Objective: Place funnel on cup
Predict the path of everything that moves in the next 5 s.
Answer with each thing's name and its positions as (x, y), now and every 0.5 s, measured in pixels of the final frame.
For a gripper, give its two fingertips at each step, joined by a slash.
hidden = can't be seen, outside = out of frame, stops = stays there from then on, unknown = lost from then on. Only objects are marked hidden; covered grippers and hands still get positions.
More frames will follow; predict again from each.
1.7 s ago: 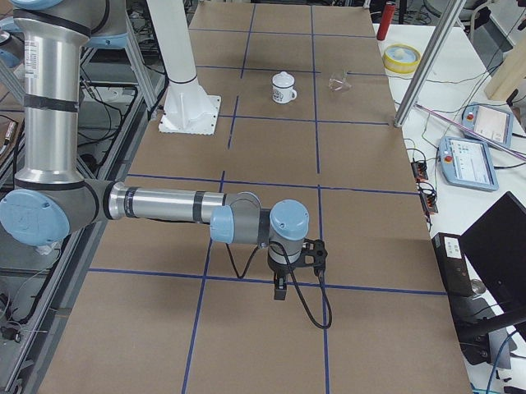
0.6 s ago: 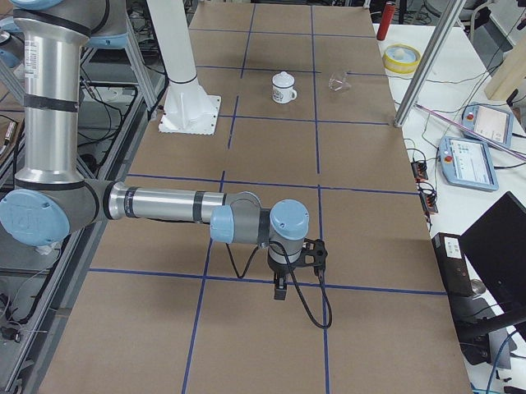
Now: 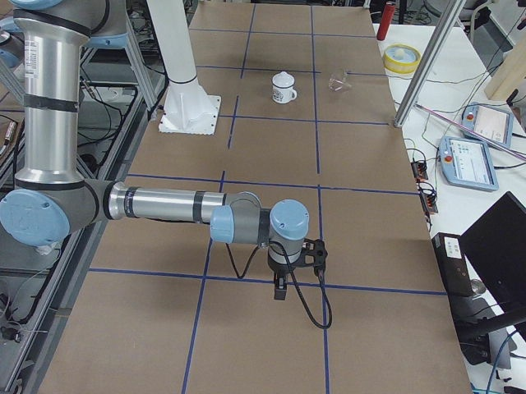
robot's left gripper: outside/(288, 4) outside outside/(302, 4) (300, 22)/(299, 30) (297, 34)/(296, 42) (286, 54)/(286, 63) (285, 65)/(284, 76) (282, 70)/(282, 79) stops

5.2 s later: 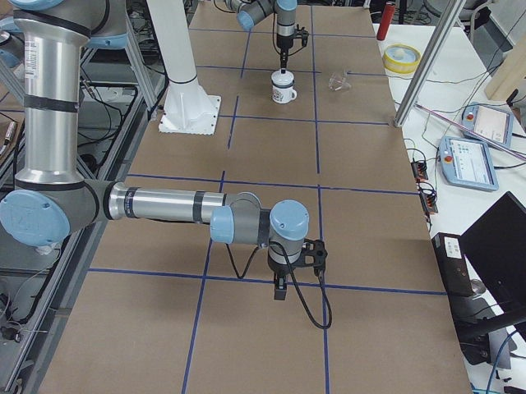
white cup lid: (283, 76) (286, 64) (288, 57) (288, 61) (288, 65) (288, 69) (288, 72) stops
robot's left gripper: (281, 72)/(281, 76) (282, 59)/(281, 63) (287, 48)/(287, 52) (285, 51)/(285, 54) (286, 62)/(286, 65) (286, 67)/(286, 71) (287, 69)/(286, 73) (288, 63)/(286, 72) (294, 61)/(296, 69) (306, 66)/(315, 71) (321, 74)/(333, 75)

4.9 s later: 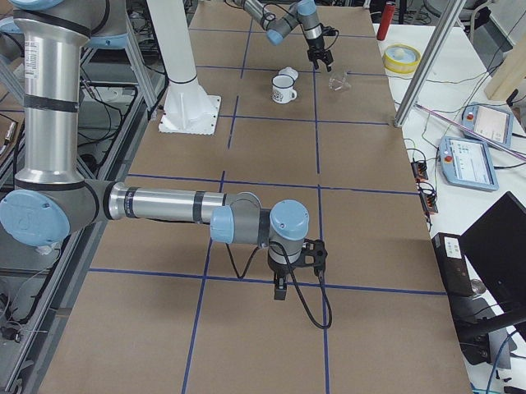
clear funnel: (339, 81) (339, 81) (339, 81) (339, 82) (338, 82) (335, 78) (329, 67) (322, 55) (315, 46) (305, 47) (297, 51)
robot's left gripper: (318, 73)/(330, 75) (329, 77)/(342, 75) (332, 79)/(345, 77) (335, 81)/(343, 79) (339, 80)/(341, 80) (341, 77)/(341, 77) (342, 68)/(342, 68) (331, 55)/(331, 55) (317, 46)/(318, 47) (305, 50)/(305, 50) (292, 55)/(292, 55)

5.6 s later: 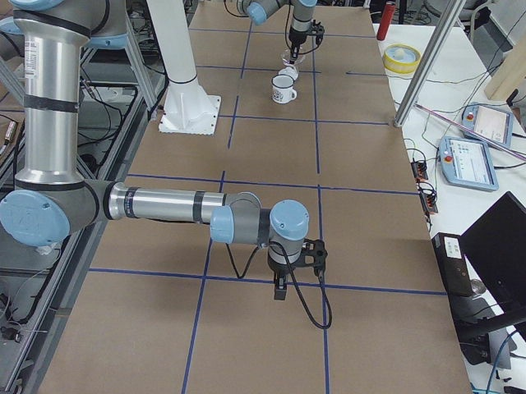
clear funnel: (292, 58) (288, 63) (284, 67) (282, 71) (281, 74) (281, 77) (282, 79) stops
robot's left gripper: (289, 66)/(289, 66) (288, 71)/(288, 71) (280, 74)/(280, 74) (276, 79)/(276, 79) (275, 81)/(275, 82) (276, 76)/(274, 85) (276, 66)/(271, 78) (286, 49)/(282, 59) (312, 26)/(309, 35) (321, 3)/(317, 12) outside/(306, 2)

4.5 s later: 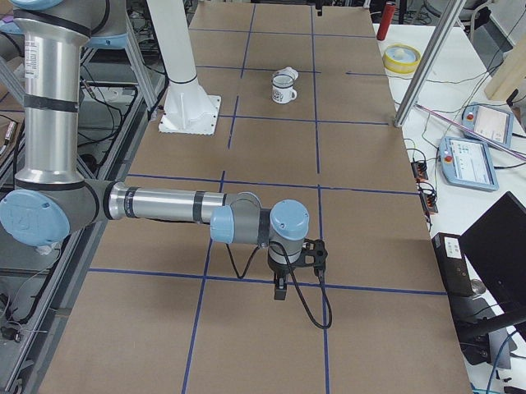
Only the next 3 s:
robot's left gripper: (321, 4)/(317, 14) outside/(308, 2) outside/(295, 5) stops

